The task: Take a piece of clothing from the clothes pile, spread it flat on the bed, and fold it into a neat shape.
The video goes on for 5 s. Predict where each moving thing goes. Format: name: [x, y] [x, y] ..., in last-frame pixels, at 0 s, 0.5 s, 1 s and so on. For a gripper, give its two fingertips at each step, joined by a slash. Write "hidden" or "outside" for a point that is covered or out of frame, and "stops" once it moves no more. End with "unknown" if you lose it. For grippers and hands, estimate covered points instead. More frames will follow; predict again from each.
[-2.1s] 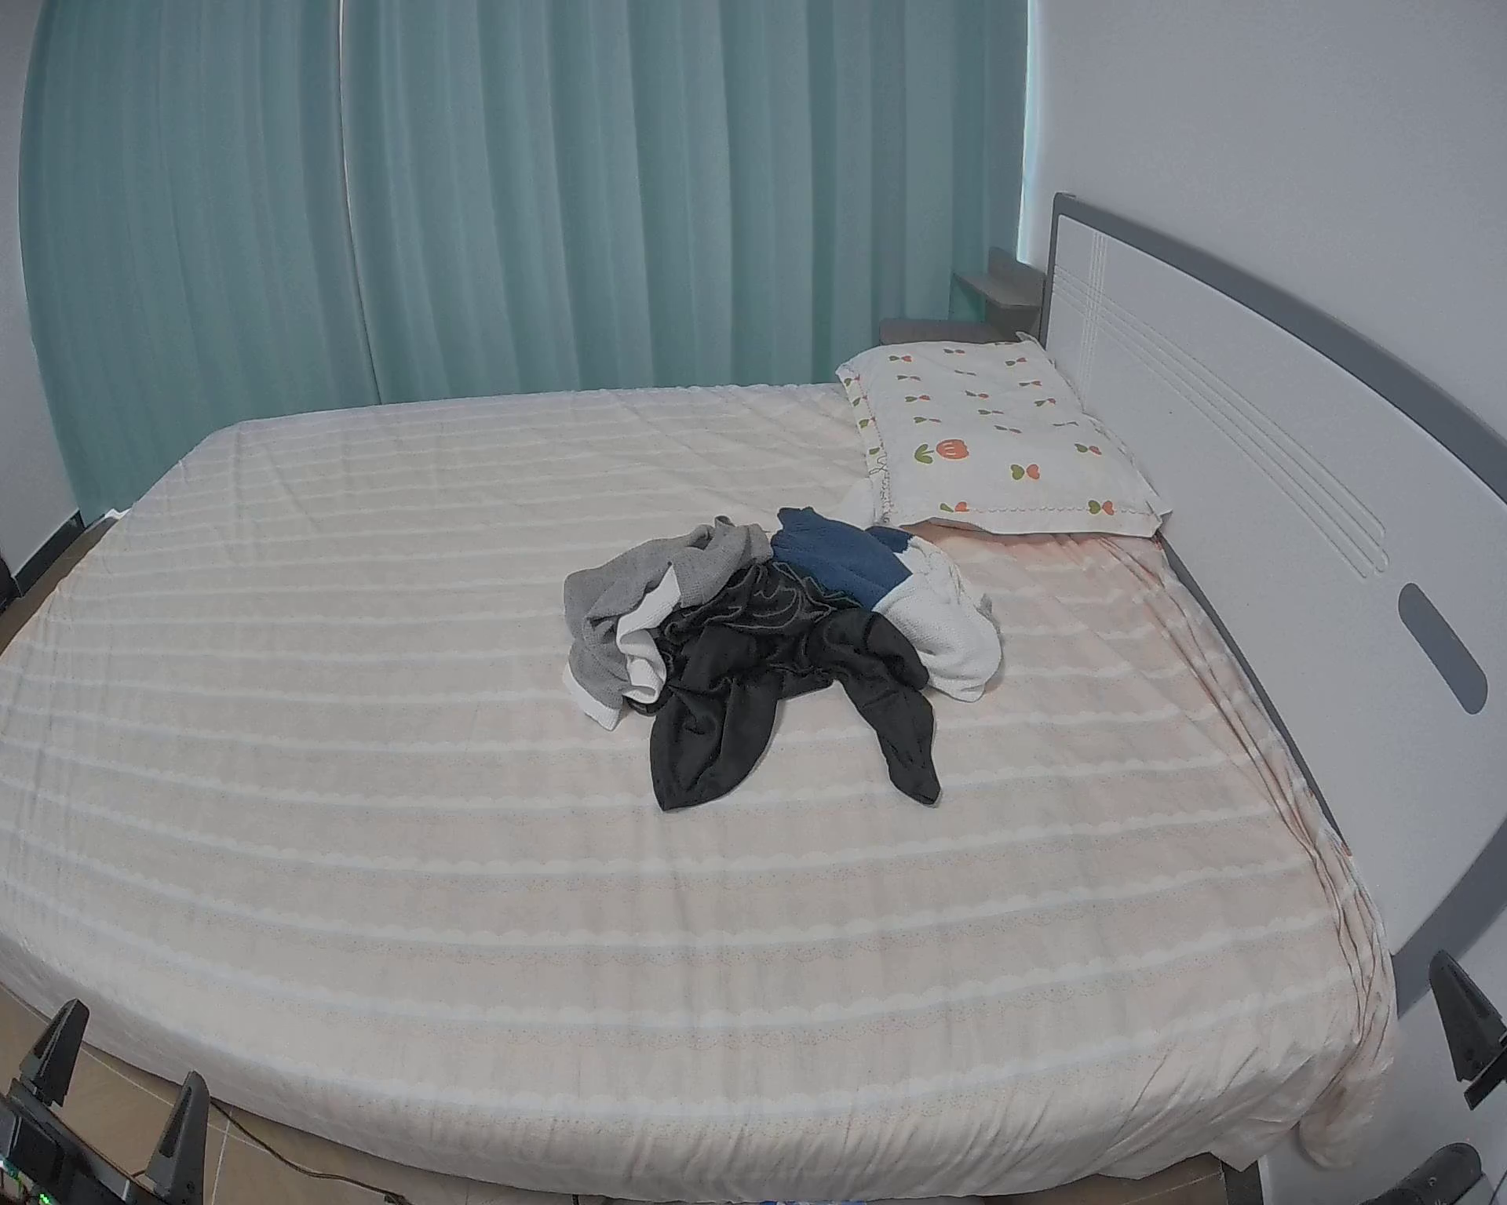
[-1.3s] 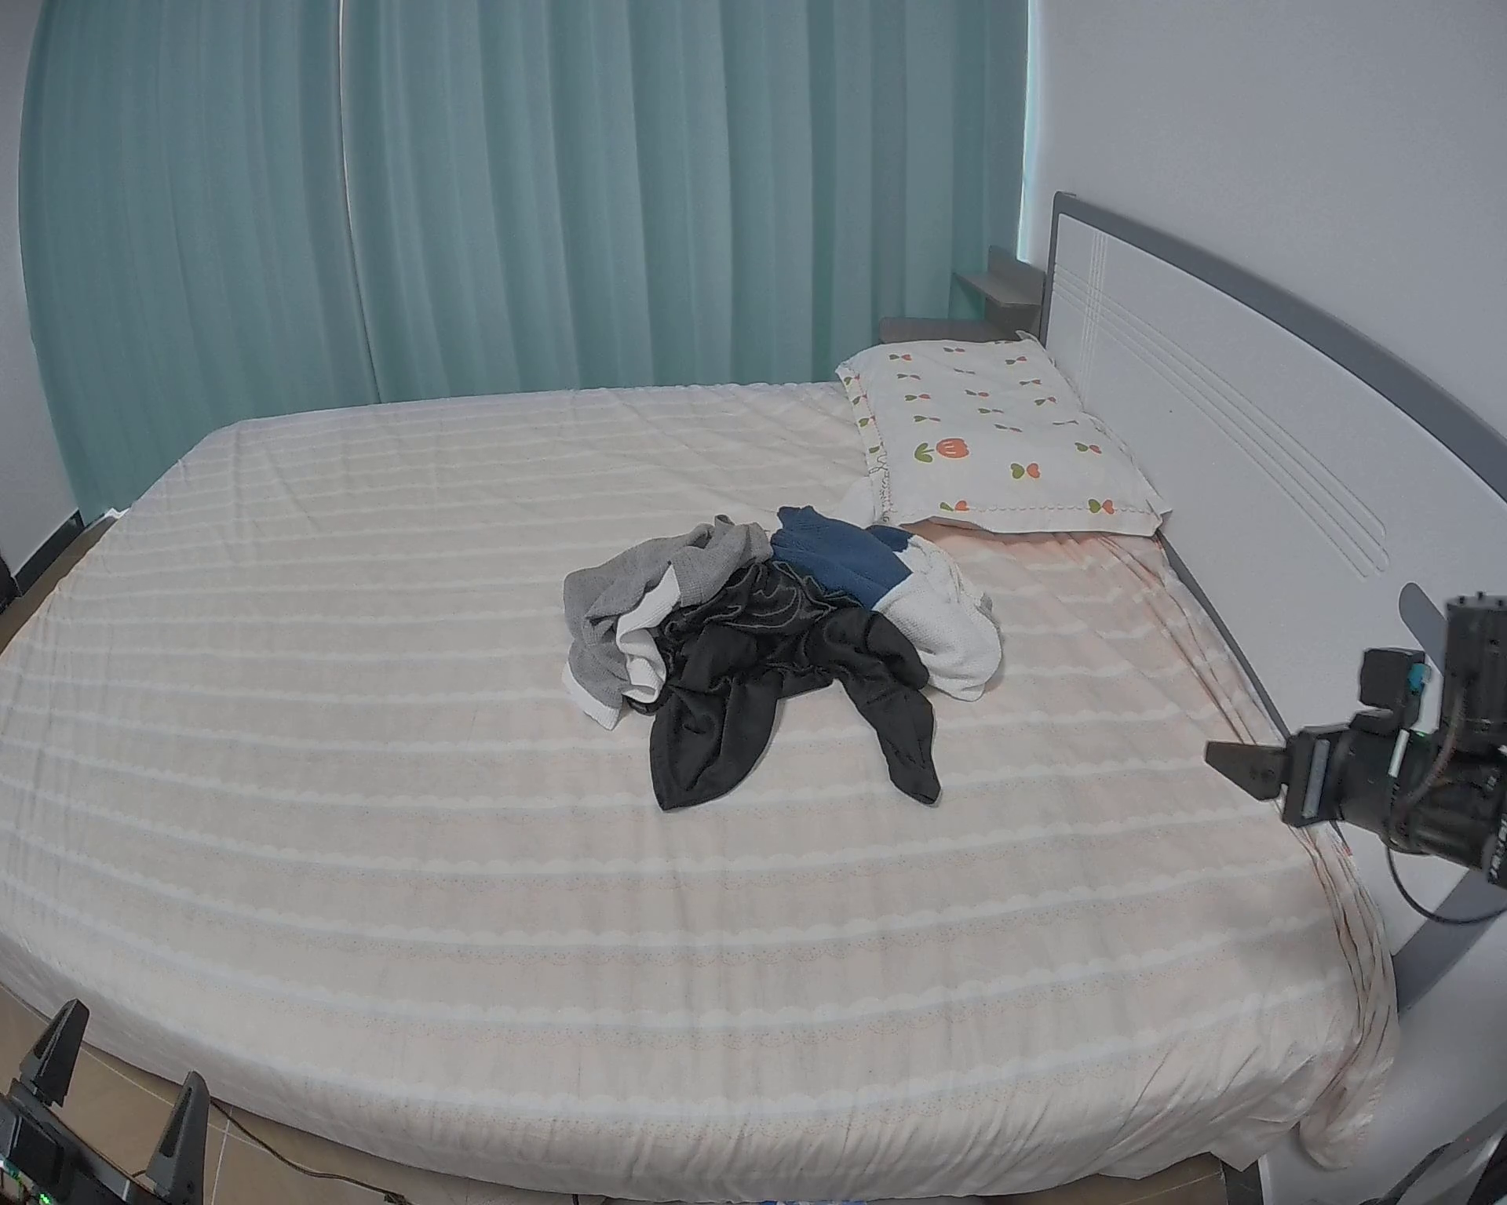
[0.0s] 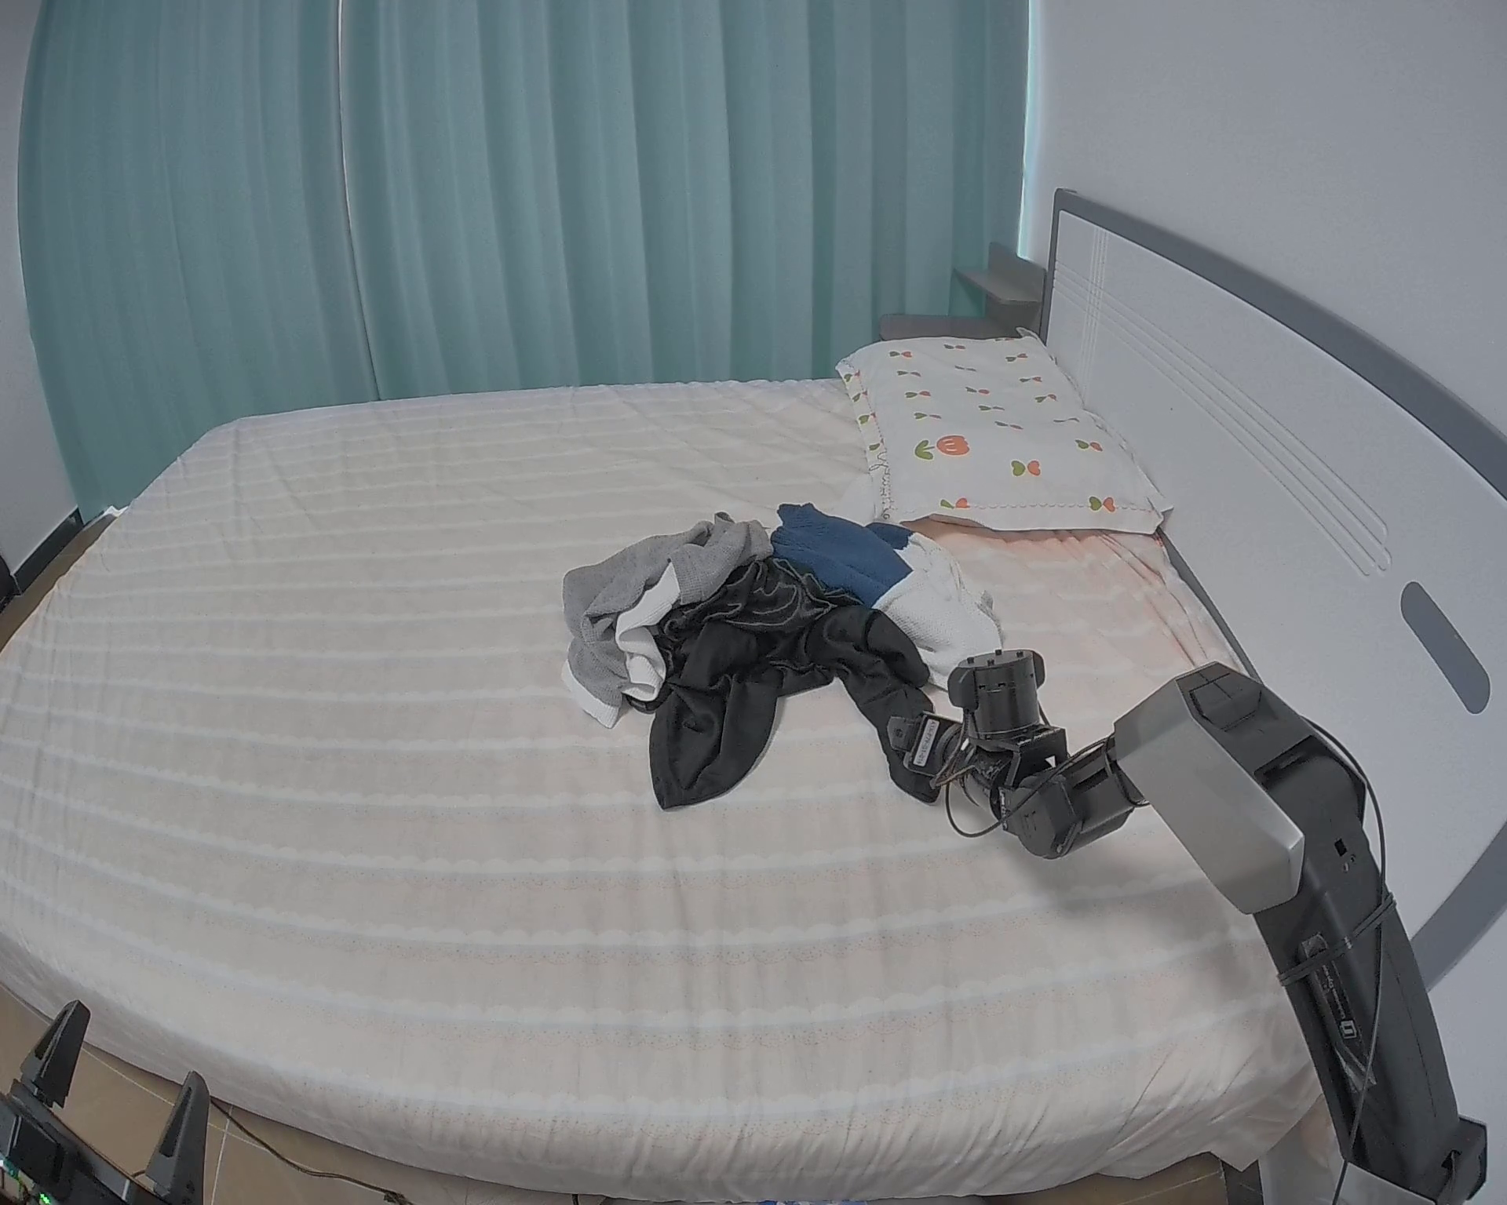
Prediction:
black T-shirt: [791, 692] [791, 692] [795, 696] [799, 700] [821, 728] [855, 772] [877, 796] stops
robot's left gripper: [83, 1005]/[194, 1074] [83, 1005]/[194, 1074] [84, 1006]/[194, 1074] [50, 978]/[150, 1040] [79, 867]/[174, 959] [337, 882]/[448, 970] [571, 860]/[697, 909] [668, 861]/[782, 895] [698, 843]/[805, 868] [689, 822]/[790, 829] [702, 823]/[745, 823]
robot's right gripper: [902, 713]/[986, 738] [882, 746]/[951, 763] [919, 738]/[924, 740] [954, 715]/[959, 717] [1025, 735]/[1030, 737] [1099, 790]/[1102, 790] [1114, 800]/[1117, 800] [1122, 770]/[1125, 770] stops

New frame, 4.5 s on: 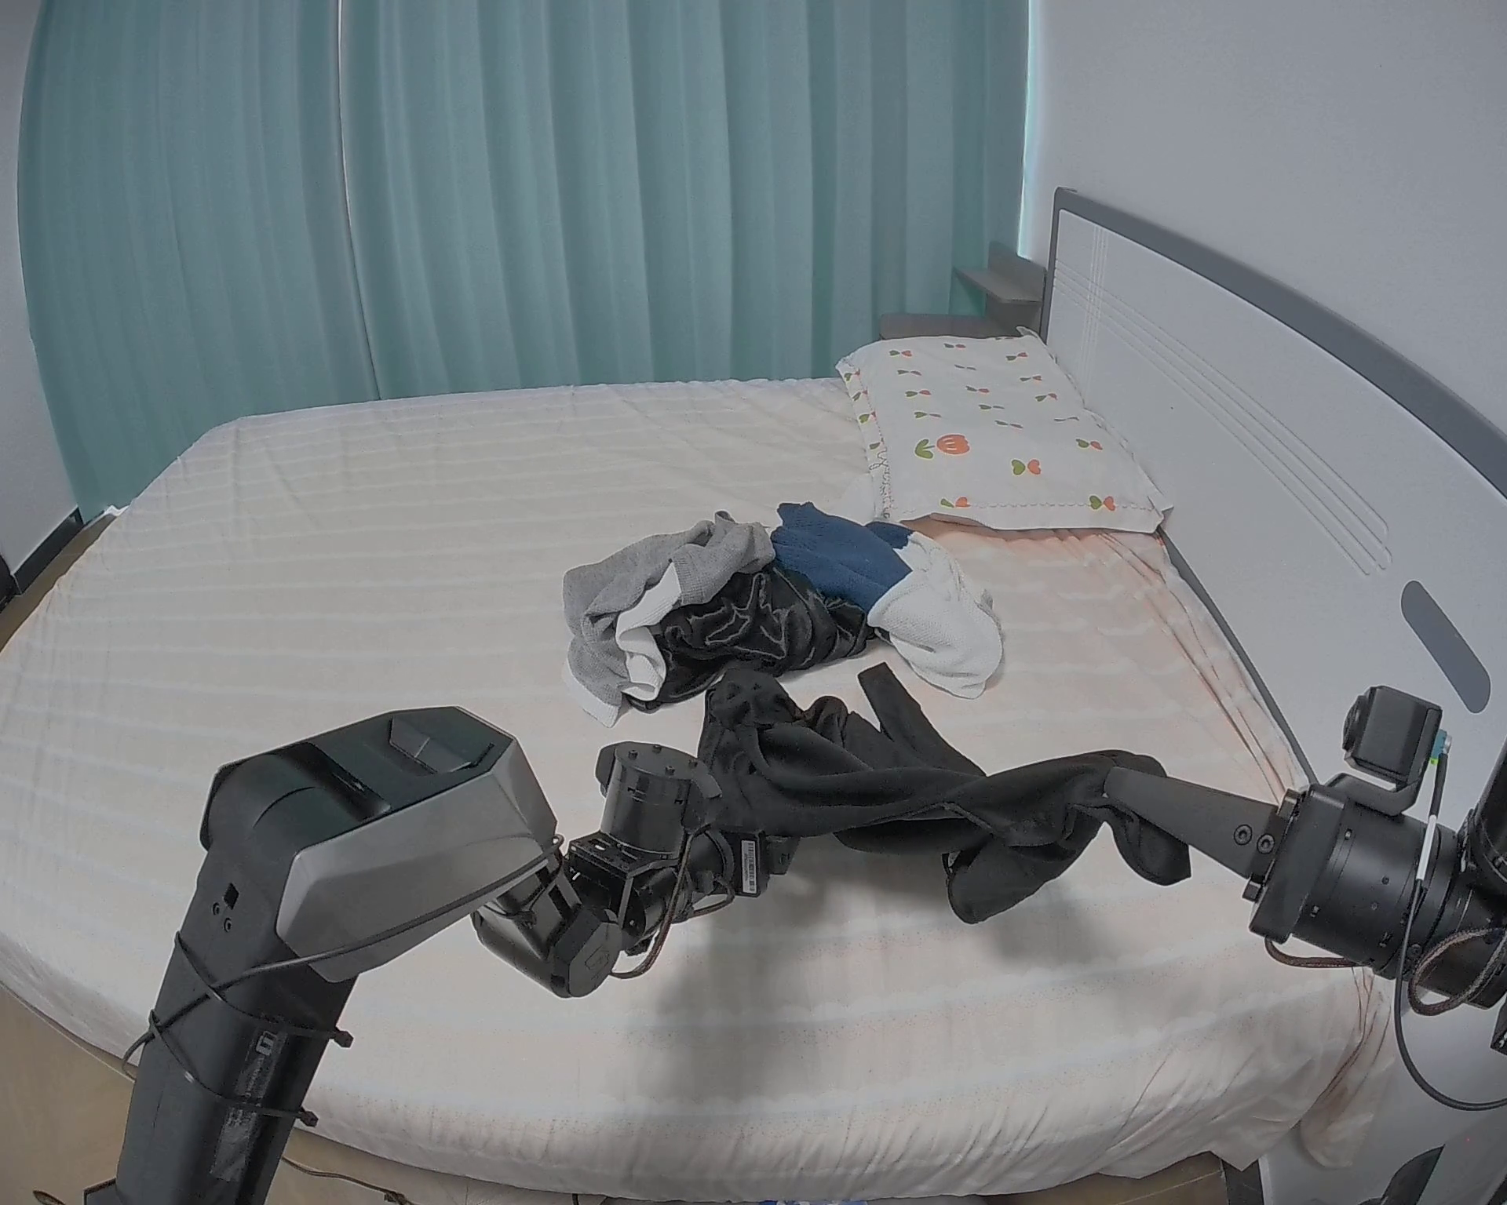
black T-shirt: [881, 791] [882, 801] [883, 810] [848, 795] [819, 820] [817, 839] [824, 824] [828, 819] [845, 833] [857, 845] [864, 858]
robot's left gripper: [689, 822]/[790, 829] [702, 823]/[745, 823] [696, 790]/[702, 788] [605, 660]/[613, 658] [497, 733]/[503, 730] [516, 776]/[522, 773] [517, 795]/[522, 791] [522, 796]/[528, 793] [519, 793]/[524, 789] [506, 786]/[512, 783] [500, 789]/[505, 786]
robot's right gripper: [1125, 767]/[1128, 768] [1123, 766]/[1125, 767] [1125, 758]/[1128, 758] [1133, 654]/[1138, 656] [1186, 619]/[1190, 622] [1171, 679]/[1174, 683] stops

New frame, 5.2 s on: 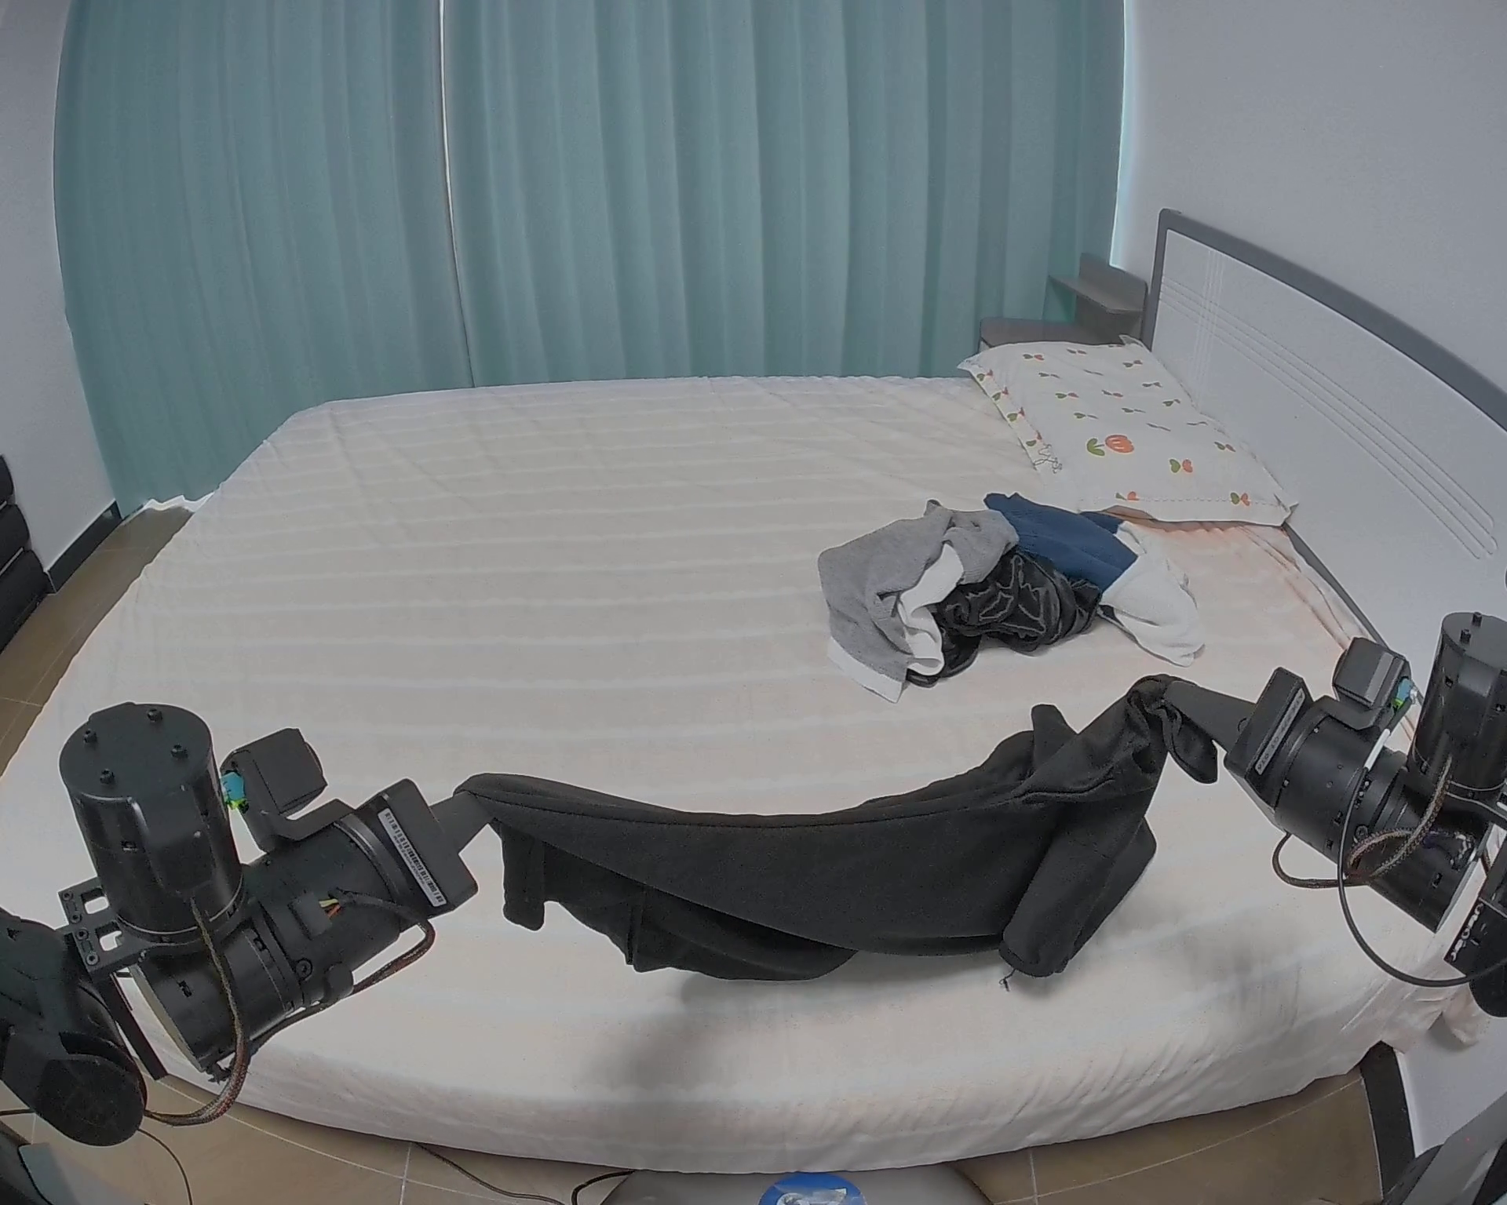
black T-shirt: [867, 864] [871, 876] [874, 884] [876, 892] [876, 894] [876, 854] [876, 765] [876, 677] [866, 687] [843, 781] [839, 840]
robot's left gripper: [497, 792]/[503, 788] [492, 790]/[498, 787] [490, 790]/[495, 787] [491, 791]/[497, 788] [491, 792]/[497, 789] [516, 819]/[522, 816] [479, 704]/[485, 700] [442, 462]/[447, 455] [538, 525]/[542, 518] [588, 595]/[592, 590] [605, 670]/[611, 662]
robot's right gripper: [1180, 684]/[1183, 688] [1180, 674]/[1184, 678] [1181, 675]/[1184, 679] [1182, 675]/[1185, 679] [1182, 678]/[1185, 682] [1210, 670]/[1213, 674] [1343, 520]/[1344, 527] [1363, 232]/[1366, 240] [1221, 306]/[1225, 312] [1142, 454]/[1146, 458] [1091, 560]/[1098, 566]

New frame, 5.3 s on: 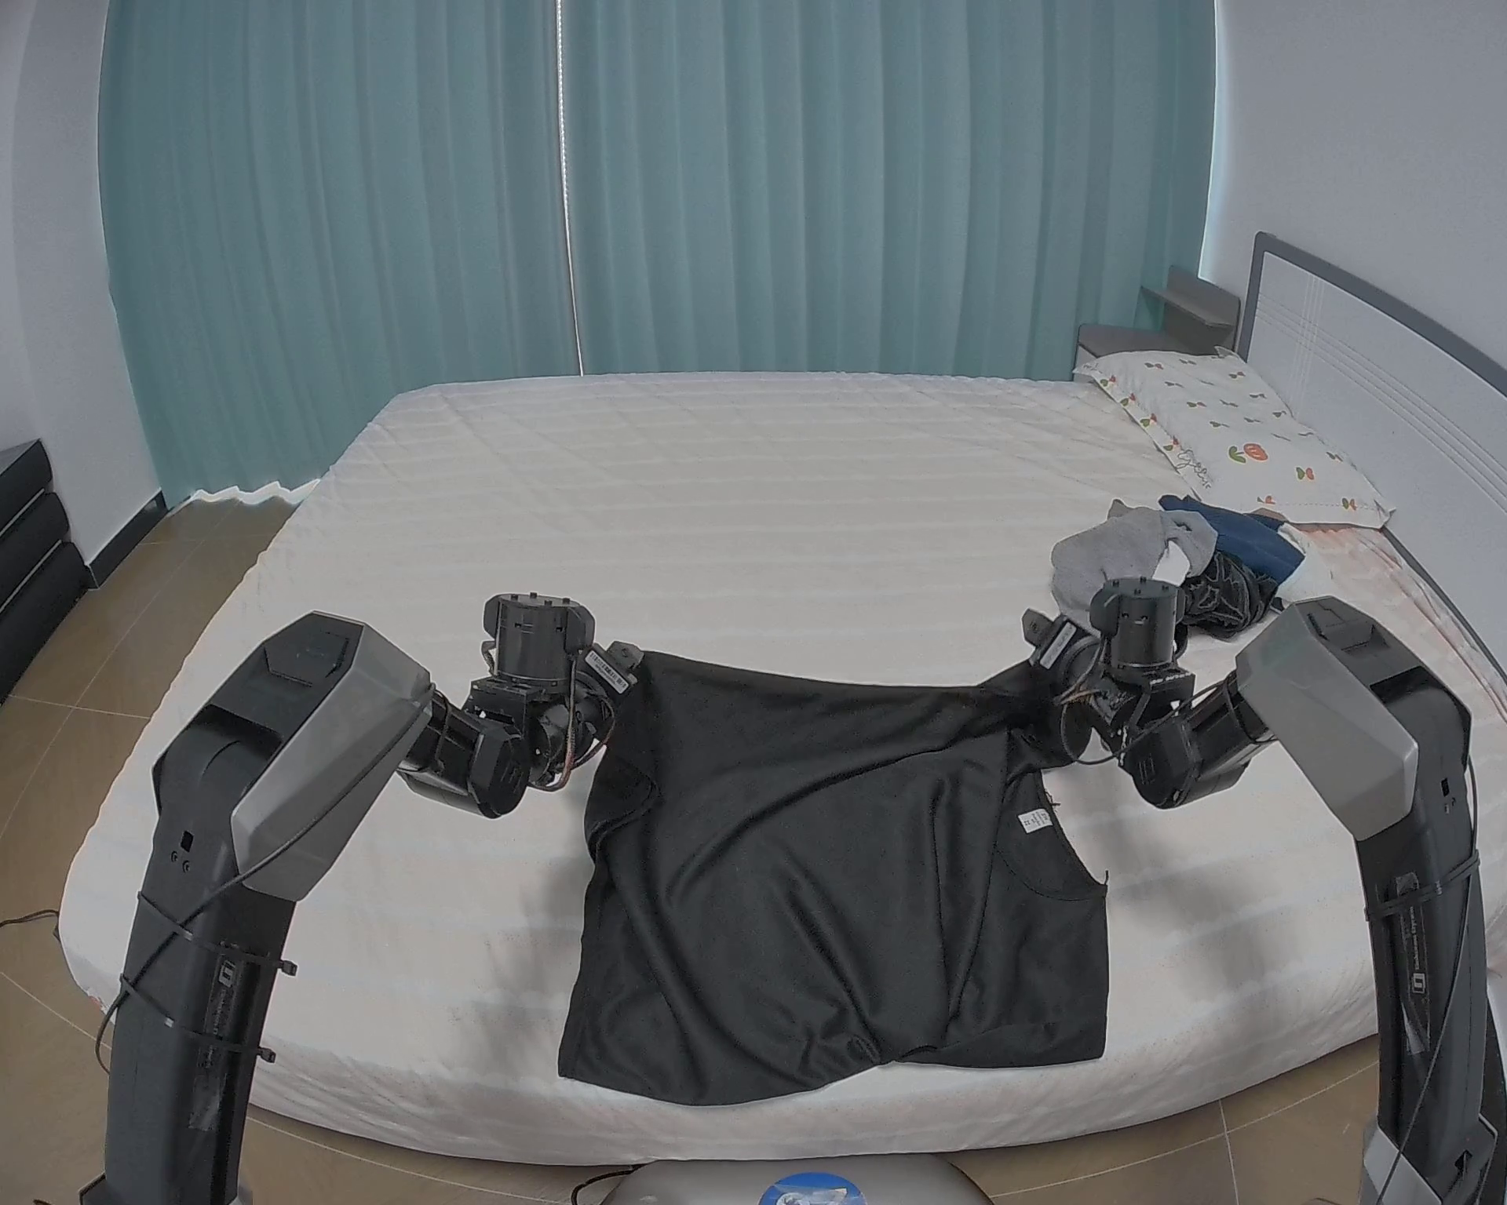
robot's left gripper: [577, 722]/[635, 655] [529, 718]/[587, 648] [501, 784]/[562, 708] [511, 852]/[560, 763] [535, 896]/[589, 812] [541, 907]/[596, 825] [550, 958]/[627, 899] [550, 1002]/[644, 967] [558, 1000]/[659, 973] [605, 994]/[614, 993] [561, 946]/[566, 945]
robot's right gripper: [1039, 610]/[1106, 658] [1067, 609]/[1132, 664] [1097, 702]/[1156, 764] [1094, 786]/[1144, 850] [1079, 821]/[1128, 885] [1072, 834]/[1122, 896] [1072, 836]/[1122, 898] [1070, 843]/[1120, 904] [1078, 836]/[1129, 898] [1066, 863]/[1125, 915] [1046, 889]/[1111, 928]

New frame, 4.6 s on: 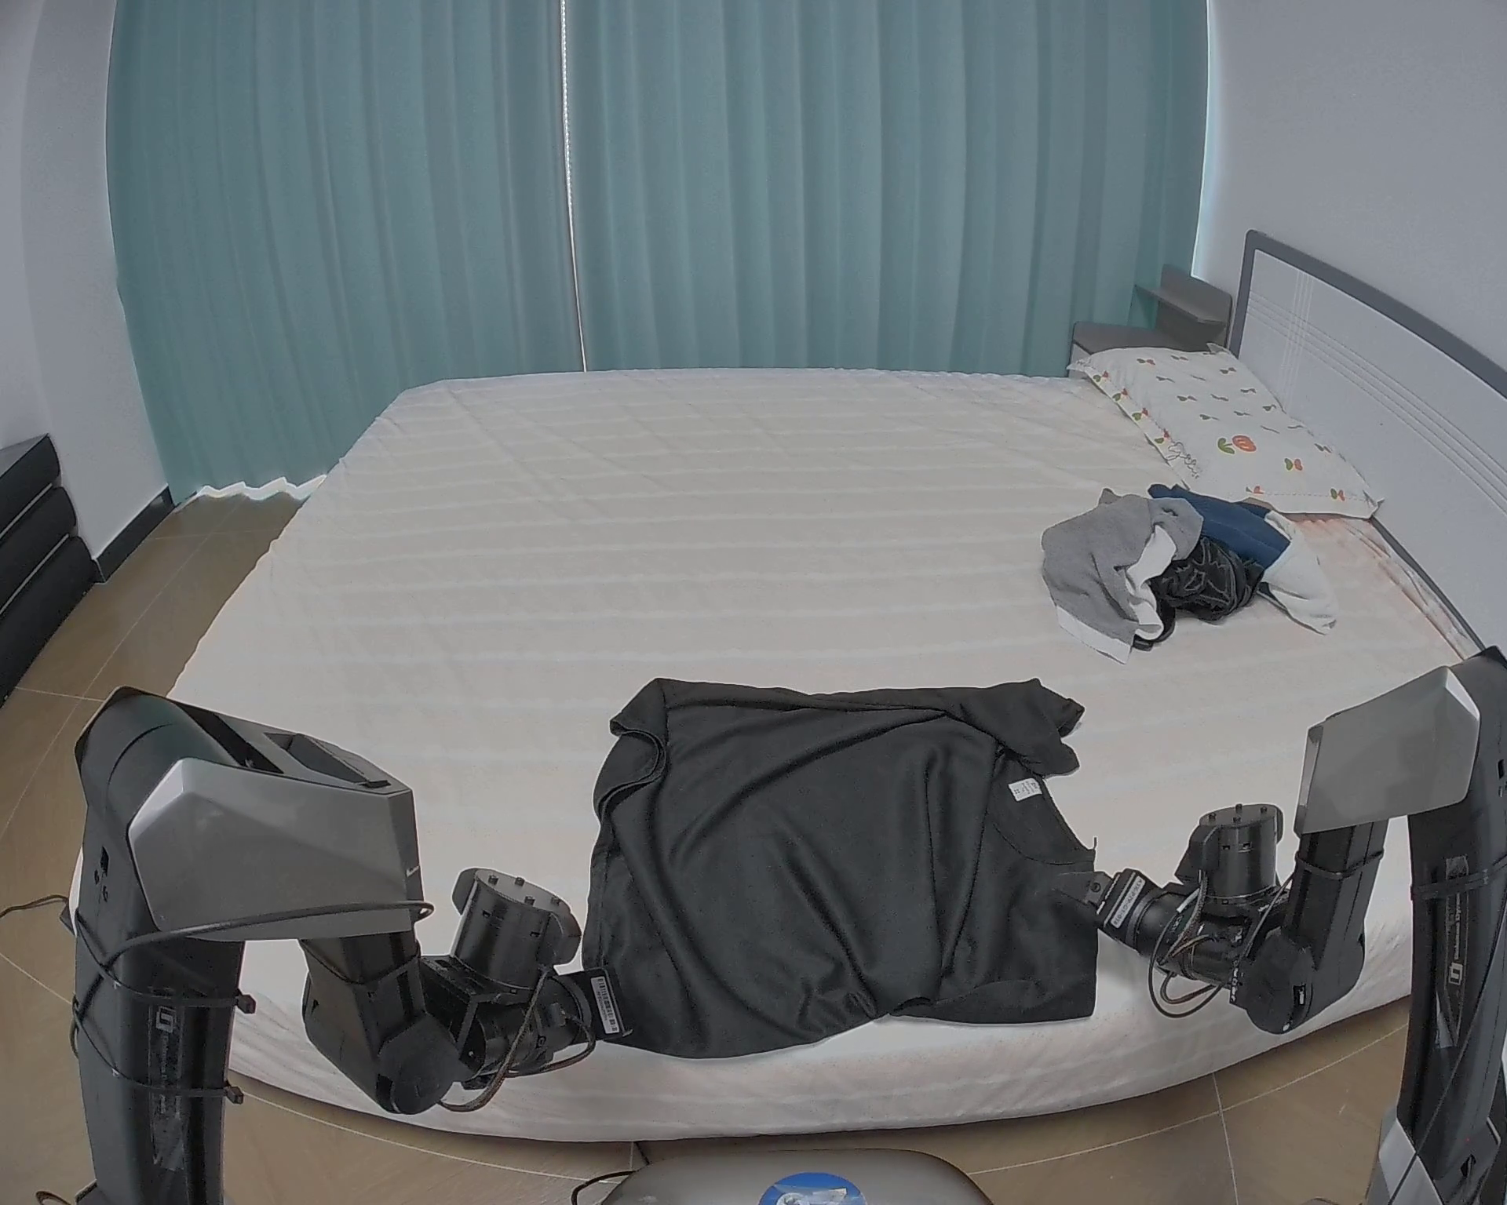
black T-shirt: [834, 861] [833, 850] [832, 838] [831, 827] [830, 822] [829, 817] [829, 814] [827, 810] [824, 798] [821, 786] [819, 777]
robot's left gripper: [603, 993]/[608, 993] [553, 929]/[558, 927] [531, 863]/[535, 860] [498, 837]/[501, 833] [482, 819]/[485, 814] [483, 825]/[485, 820] [482, 825]/[485, 821] [482, 827]/[484, 823] [456, 794]/[458, 790] [425, 778]/[426, 773] [416, 779]/[418, 775]
robot's right gripper: [1063, 874]/[1125, 921] [1050, 893]/[1101, 923] [1096, 819]/[1099, 822] [1108, 758]/[1110, 761] [1114, 737]/[1126, 755] [1088, 770]/[1129, 828] [1065, 829]/[1120, 869] [1086, 822]/[1089, 824] [1093, 759]/[1096, 761] [1088, 733]/[1091, 736] [1049, 723]/[1083, 751]

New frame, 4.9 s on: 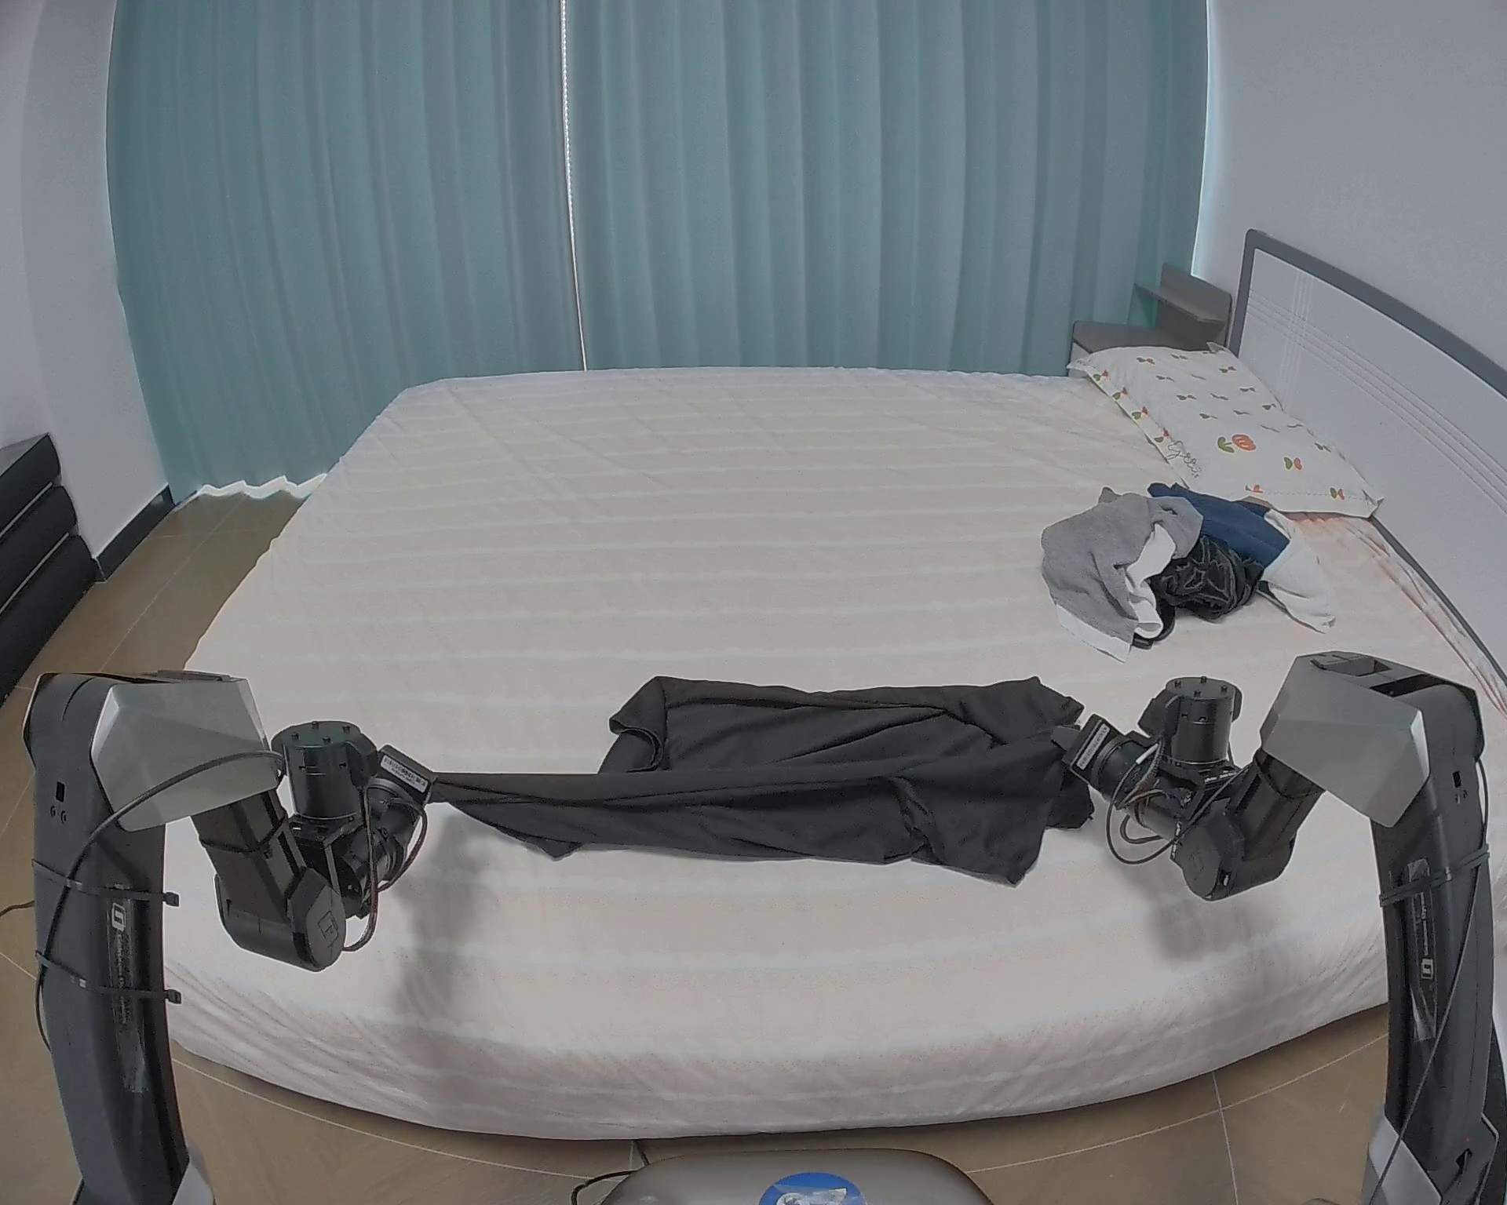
black T-shirt: [819, 777] [819, 777] [819, 777] [819, 777] [823, 781] [835, 807] [848, 850] [859, 887] [855, 890] [855, 890] [855, 908]
robot's left gripper: [416, 779]/[418, 775] [419, 785]/[420, 781] [420, 789]/[422, 785] [420, 789]/[422, 784] [422, 792]/[424, 788] [444, 844]/[447, 840] [499, 947]/[504, 945] [519, 1068]/[525, 1067] [520, 1065]/[543, 1065] [486, 1011]/[583, 989] [488, 950]/[570, 900]
robot's right gripper: [1064, 726]/[1077, 736] [1032, 733]/[1082, 785] [1004, 784]/[1062, 829] [980, 800]/[1039, 843] [1040, 836]/[1043, 838] [1123, 872]/[1126, 874] [1202, 941]/[1205, 943] [1240, 989]/[1244, 990] [1214, 980]/[1259, 990] [1183, 863]/[1238, 919] [1153, 715]/[1179, 799]

